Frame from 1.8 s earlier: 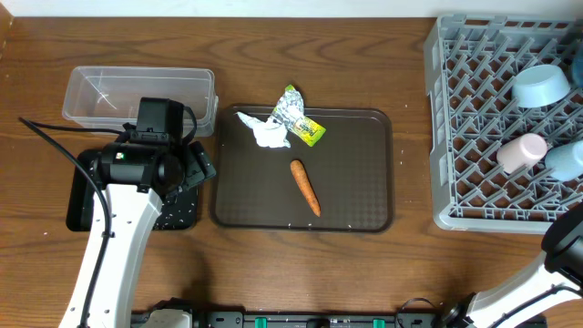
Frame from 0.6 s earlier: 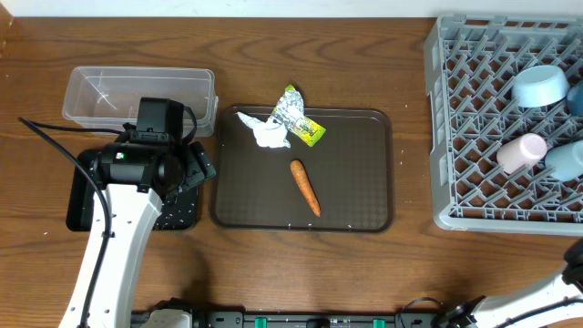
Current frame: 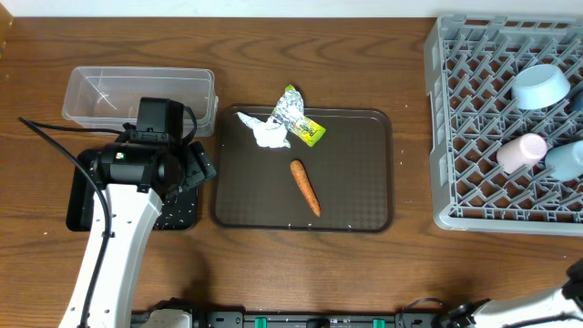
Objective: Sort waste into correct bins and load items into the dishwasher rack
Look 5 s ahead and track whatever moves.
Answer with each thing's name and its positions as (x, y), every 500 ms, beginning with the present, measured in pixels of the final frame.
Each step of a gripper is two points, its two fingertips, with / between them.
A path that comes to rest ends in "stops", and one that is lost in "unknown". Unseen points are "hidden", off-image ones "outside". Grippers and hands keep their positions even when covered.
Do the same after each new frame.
dark blue bowl: (581, 101) (581, 101) (581, 101) (581, 101) (581, 101) (580, 112) (578, 119) stops
robot's left gripper: (155, 187)/(200, 165) (155, 187)/(200, 165) (155, 187)/(200, 165) (155, 187)/(200, 165) (155, 187)/(200, 165) (155, 187)/(200, 165) (155, 187)/(200, 165) (155, 187)/(200, 165) (163, 184)/(205, 159) (258, 168)/(294, 142) (280, 181)/(317, 161)
robot's right gripper: outside outside outside outside outside outside outside (540, 27)/(573, 59) (558, 51)/outside (562, 52)/outside (562, 52)/outside

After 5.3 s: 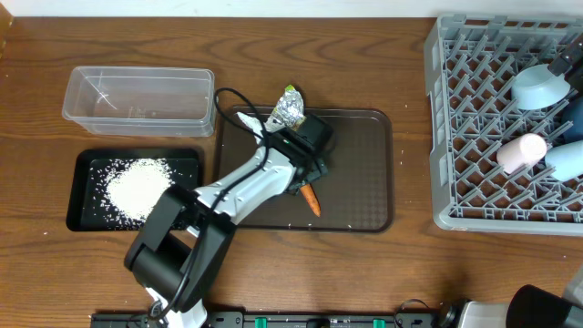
orange carrot: (305, 187) (305, 187) (304, 188) (269, 167) (233, 146) (172, 122) (129, 164) (124, 184) (128, 194) stops
robot's left gripper: (277, 184)/(314, 168) (283, 184)/(309, 174) (284, 185)/(305, 178) (276, 173)/(286, 169) (221, 140)/(229, 132) (151, 101)/(156, 91) (97, 171)/(100, 159) (114, 195)/(118, 181) (115, 195)/(121, 178) (152, 149)/(176, 113) (247, 98)/(291, 85)

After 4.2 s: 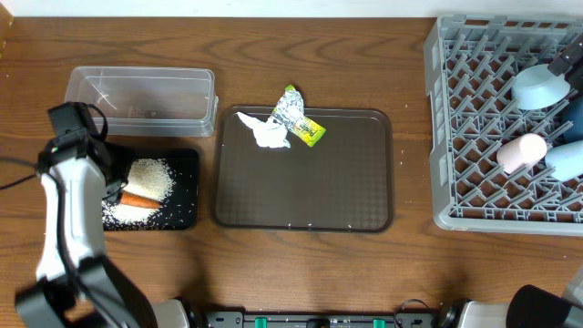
crumpled white napkin: (266, 131) (266, 131) (266, 131) (266, 131) (261, 138) (231, 86) (175, 95) (159, 105) (154, 106) (150, 106) (149, 107)
robot's left gripper: (114, 186)/(125, 156) (203, 126)/(239, 101) (249, 106)/(290, 94) (251, 136)/(284, 128) (263, 140)/(264, 140) (238, 63)/(239, 62) (148, 78)/(175, 51) (185, 80)/(219, 49) (293, 111)/(333, 97) (290, 112)/(329, 99) (280, 119)/(319, 106)

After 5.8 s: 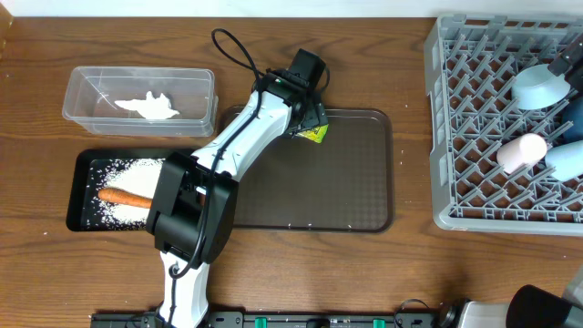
foil and yellow wrapper: (298, 118) (298, 118) (298, 118) (298, 118) (295, 117) (296, 119) (296, 123) (295, 124) (283, 119) (230, 84) (172, 75)
robot's left gripper: (276, 125)/(315, 114) (284, 108)/(323, 95) (281, 113)/(318, 102) (280, 118)/(316, 106) (278, 124)/(314, 111) (277, 124)/(313, 111) (275, 130)/(307, 118) (280, 135)/(301, 127) (289, 133)/(290, 132) (253, 76)/(254, 75) (156, 79)/(160, 75)

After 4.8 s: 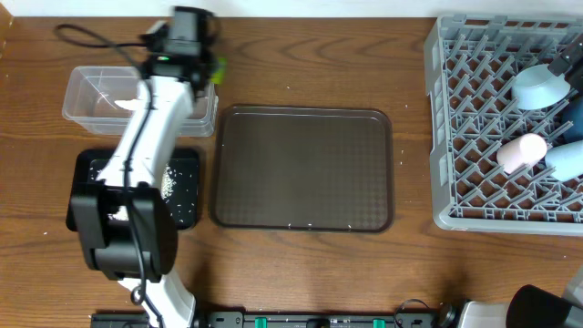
foil and yellow wrapper: (198, 62) (167, 93) (178, 112) stops
robot's left gripper: (185, 69)/(186, 68) (144, 97)/(165, 73) (151, 127)/(177, 100) (145, 140)/(174, 109) (177, 187)/(204, 156) (179, 196)/(210, 161) (180, 191)/(222, 173) (195, 181)/(238, 191) (179, 181)/(226, 190) (167, 183)/(216, 187) (166, 183)/(215, 187)

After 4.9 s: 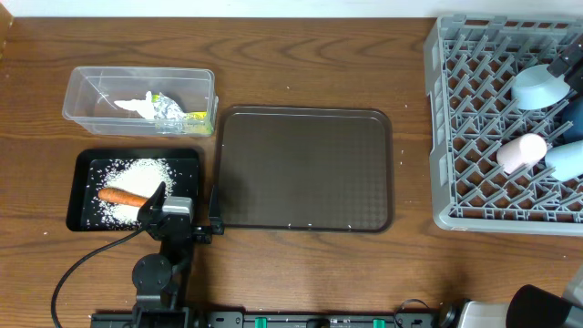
robot's right gripper: (561, 54)/outside (561, 54)/outside (561, 54)/outside (537, 59)/outside (500, 166)/(555, 189) (445, 178)/(502, 175) (429, 181)/(479, 178) (435, 184)/(485, 187) stops

